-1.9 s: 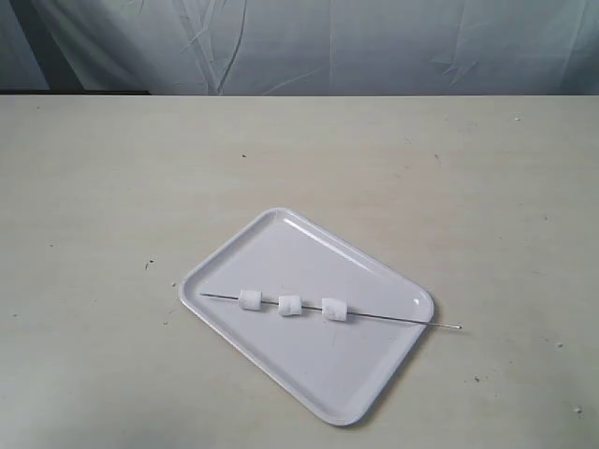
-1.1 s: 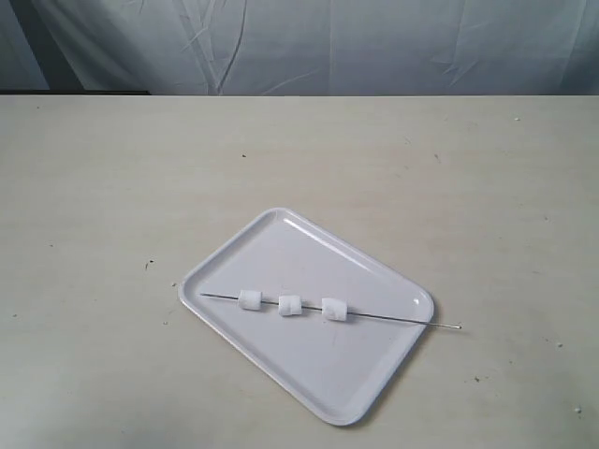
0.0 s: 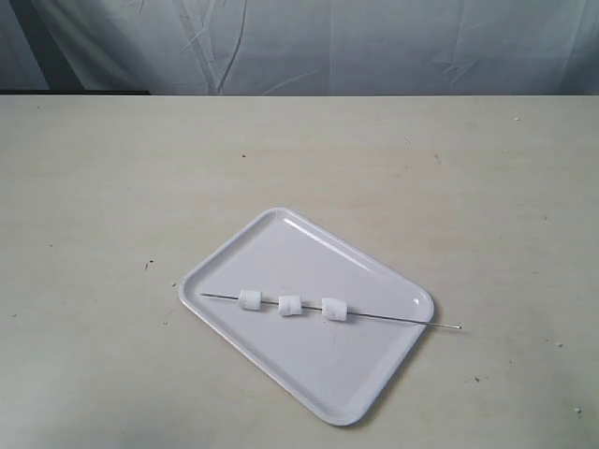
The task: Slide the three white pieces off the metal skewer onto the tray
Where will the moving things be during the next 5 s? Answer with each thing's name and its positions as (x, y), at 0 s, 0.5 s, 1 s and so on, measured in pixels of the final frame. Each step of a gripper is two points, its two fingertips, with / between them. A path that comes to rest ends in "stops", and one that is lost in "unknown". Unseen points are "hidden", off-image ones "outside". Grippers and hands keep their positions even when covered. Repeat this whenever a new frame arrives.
metal skewer: (330, 311) (330, 311) (330, 311) (330, 311) (330, 311) (330, 311) (330, 311) (330, 311) (330, 311) (334, 303) (333, 266)
white marshmallow: (250, 299) (250, 299) (250, 299) (250, 299) (250, 299) (250, 299) (250, 299) (250, 299) (250, 299) (254, 285) (258, 234)
white marshmallow: (290, 305) (290, 305) (290, 305) (290, 305) (290, 305) (290, 305) (290, 305) (290, 305) (290, 305) (292, 293) (292, 248)
white marshmallow: (334, 310) (334, 310) (334, 310) (334, 310) (334, 310) (334, 310) (334, 310) (334, 310) (334, 310) (335, 301) (332, 263)
robot's left gripper: outside outside outside outside outside (19, 140)/(19, 140) (96, 174)/(97, 174) (122, 193)/(122, 193) (150, 227)/(150, 227) (169, 248)/(169, 248) (177, 237)/(177, 238)
robot's right gripper: outside outside outside outside outside (538, 86)/(538, 86) (474, 184)/(476, 182) (425, 231)/(425, 231) (381, 305)/(392, 279) (382, 338)/(389, 309) (388, 310)/(388, 308)

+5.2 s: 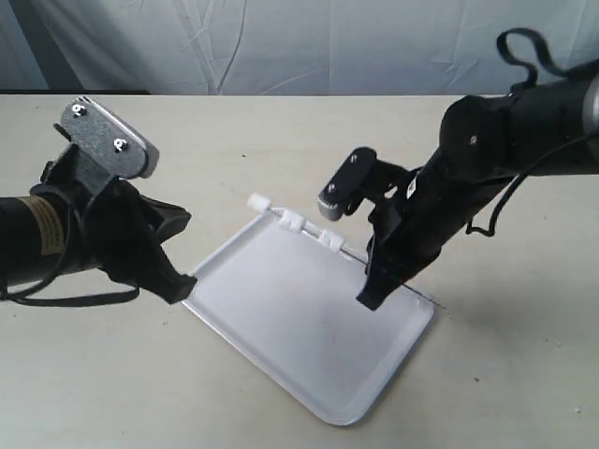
metal skewer: (331, 243) (337, 162) (376, 149) (376, 141) (366, 159) (350, 173) (347, 171) (343, 161) (342, 158) (335, 152) (337, 157)
white marshmallow: (259, 203) (264, 94) (304, 70) (308, 59) (299, 72) (281, 86) (276, 84) (271, 77) (265, 74) (247, 66) (218, 68)
white marshmallow: (292, 221) (298, 127) (338, 108) (340, 98) (330, 112) (311, 126) (307, 124) (304, 116) (301, 113) (290, 109) (290, 114)
white marshmallow: (330, 239) (338, 161) (378, 148) (378, 141) (366, 157) (348, 171) (346, 170) (342, 160) (339, 156) (331, 149) (331, 152)
robot's left gripper: (189, 221)/(189, 222) (177, 169)/(177, 169) (321, 178)/(321, 178) (296, 115)/(305, 93) (282, 94)/(292, 71) (280, 95)/(290, 75) (284, 89)/(287, 83) (267, 70)/(269, 66) (262, 65)/(264, 61) (233, 53)/(235, 50) (193, 35)/(194, 32)
robot's right gripper: (373, 276)/(374, 275) (375, 219)/(376, 218) (412, 206)/(413, 204) (409, 196)/(410, 194) (389, 222)/(391, 221) (376, 234)/(377, 233) (377, 234)/(378, 233) (375, 222)/(377, 221) (377, 223)/(378, 222) (377, 214)/(378, 213) (381, 242)/(382, 240)

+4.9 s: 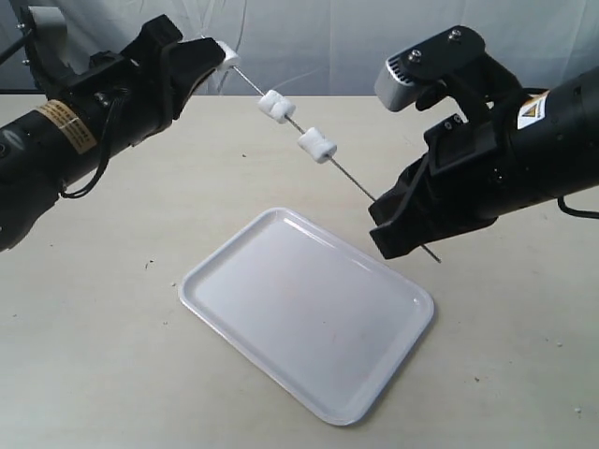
metal skewer: (321, 149) (402, 192) (414, 163) (385, 164) (358, 164) (347, 163) (344, 164) (340, 162) (340, 160) (342, 165) (343, 176)
white marshmallow: (223, 56) (200, 114) (272, 261) (304, 292) stops
white marshmallow: (276, 106) (347, 149) (368, 121) (343, 121) (317, 120) (307, 119) (303, 120) (299, 118) (295, 110) (284, 103) (265, 86)
white marshmallow: (317, 145) (386, 179) (403, 153) (376, 155) (351, 157) (341, 156) (336, 157) (333, 156) (333, 155) (333, 157) (332, 168)
robot's left gripper: (214, 45)/(215, 42) (201, 116)/(204, 114) (271, 228)/(281, 220) (284, 161)/(292, 146) (290, 125)/(295, 115) (295, 131)/(302, 118) (294, 127)/(301, 113) (298, 118)/(298, 116) (293, 105)/(294, 104) (276, 94)/(277, 93) (263, 84)/(264, 83)
robot's right gripper: (375, 224)/(377, 223) (449, 239)/(450, 238) (461, 211)/(463, 210) (423, 220)/(425, 219) (394, 228)/(395, 227) (387, 225)/(389, 224) (379, 227)/(381, 226) (378, 227)/(380, 226) (377, 226)/(379, 225) (377, 228)/(379, 227) (378, 232)/(379, 231)

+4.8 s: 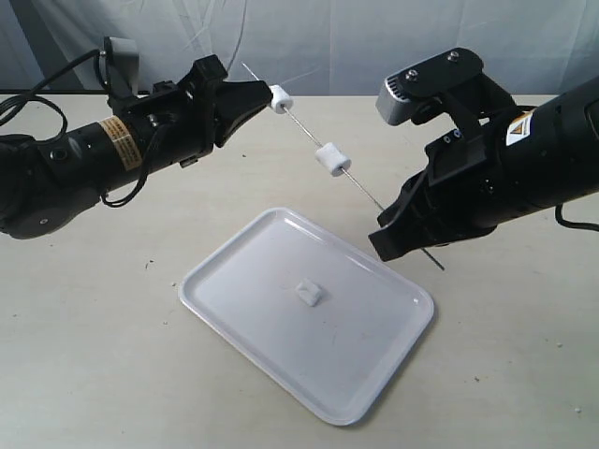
metal skewer: (343, 167) (344, 189) (355, 203) (395, 184) (386, 162) (375, 156) (372, 164) (371, 166) (372, 170) (361, 170) (349, 169)
white marshmallow: (278, 99) (245, 66) (229, 63) (279, 166) (301, 200) (296, 225) hidden hidden hidden (252, 273) (252, 273)
white marshmallow: (332, 159) (332, 180) (342, 193) (383, 174) (375, 154) (366, 148) (363, 157) (362, 158) (361, 163) (353, 161) (341, 162)
robot's left gripper: (269, 92)/(270, 91) (245, 75)/(246, 74) (214, 47)/(215, 46) (283, 168)/(284, 167) (305, 178)/(317, 165) (275, 246)/(291, 240) (279, 256)/(299, 266) (285, 255)/(302, 275) (257, 267)/(277, 285) (290, 188)/(313, 202) (319, 162)/(344, 156)
robot's right gripper: (378, 233)/(380, 232) (378, 235)/(379, 234) (386, 261)/(388, 260) (436, 233)/(437, 232) (421, 205)/(423, 204) (413, 209)/(414, 208) (409, 217)/(411, 216) (408, 217)/(409, 217) (409, 222)/(410, 221) (405, 219)/(406, 218) (386, 224)/(387, 223)

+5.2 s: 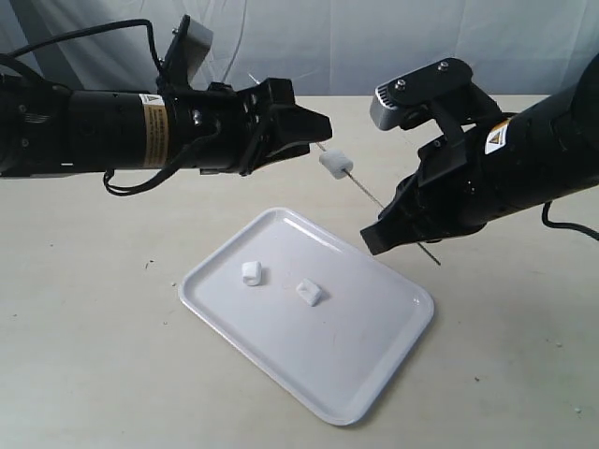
metal skewer: (344, 169) (334, 146) (326, 142) (324, 141) (325, 137) (326, 131) (324, 134) (319, 137) (313, 139) (304, 149) (330, 168)
white marshmallow: (336, 163) (328, 140) (321, 138) (319, 136) (319, 131) (314, 117) (302, 110) (289, 101) (269, 93) (235, 87) (232, 124)
robot's left gripper: (317, 145)/(341, 127) (311, 143)/(333, 119) (310, 144)/(332, 120) (316, 137)/(325, 127) (317, 125)/(320, 122) (311, 108)/(313, 106) (291, 102)/(293, 100) (280, 92)/(281, 90) (259, 84)/(261, 83) (222, 78)/(224, 77) (178, 63)/(179, 62)
robot's right gripper: (381, 224)/(383, 223) (370, 204)/(371, 203) (359, 201)/(361, 201) (358, 201)/(360, 201) (358, 199)/(359, 198) (357, 195)/(358, 194) (356, 198)/(358, 197) (354, 200)/(355, 199) (351, 203)/(353, 202) (350, 216)/(352, 215) (343, 270)/(344, 269)

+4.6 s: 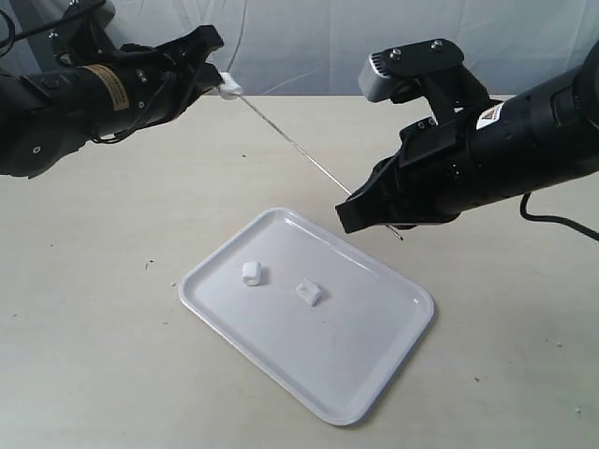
metal skewer: (302, 152) (336, 172) (370, 193) (375, 191) (373, 184) (365, 165) (356, 176) (349, 218) (343, 259) (341, 276) (341, 276)
white marshmallow: (227, 86) (233, 134) (239, 181) (256, 236) (271, 281) stops
robot's left gripper: (211, 75)/(212, 74) (171, 58)/(172, 57) (204, 155)/(206, 155) (274, 241)/(277, 240) (268, 255)/(293, 249) (266, 219)/(267, 219) (127, 85)/(128, 85) outside outside outside outside
robot's right gripper: (349, 217)/(351, 216) (346, 288)/(347, 287) (419, 246)/(421, 245) (418, 232)/(419, 231) (417, 230)/(418, 229) (411, 219)/(413, 218) (401, 202)/(402, 201) (384, 301)/(386, 300) (385, 321)/(388, 318) (375, 309)/(390, 299) (365, 159)/(383, 149)

